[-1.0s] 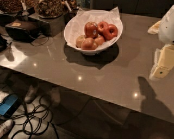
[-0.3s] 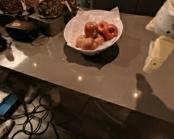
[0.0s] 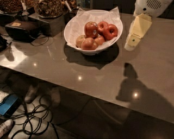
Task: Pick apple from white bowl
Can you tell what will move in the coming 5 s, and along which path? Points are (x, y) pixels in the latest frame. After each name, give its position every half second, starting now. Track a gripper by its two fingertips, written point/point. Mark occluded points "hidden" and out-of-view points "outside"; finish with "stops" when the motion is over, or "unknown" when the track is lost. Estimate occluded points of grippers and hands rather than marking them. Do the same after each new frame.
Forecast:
robot gripper with yellow fingers: (128, 49)/(135, 17) (122, 45)/(130, 14) (115, 42)/(124, 13) (108, 39)/(117, 12) (101, 37)/(110, 10) (96, 29)/(107, 6) (93, 24)/(105, 5) (90, 24)/(102, 7) (86, 25)/(100, 11) (85, 27)/(99, 13) (86, 29)/(100, 15)

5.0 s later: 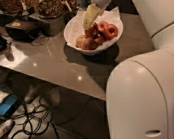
red apple with sticker: (91, 30) (92, 30) (92, 30) (92, 31) (92, 31) (91, 31) (91, 31) (91, 31) (91, 31) (89, 28) (86, 22)
robot gripper with yellow fingers: (86, 29)/(100, 15) (85, 31)/(99, 18) (85, 33)/(98, 20) (85, 35)/(97, 23) (85, 36)/(97, 25) (86, 37)/(96, 27) (86, 36)/(95, 27) (85, 36)/(95, 27) (85, 36)/(95, 27) (83, 33)/(92, 25) (80, 28)/(89, 19)

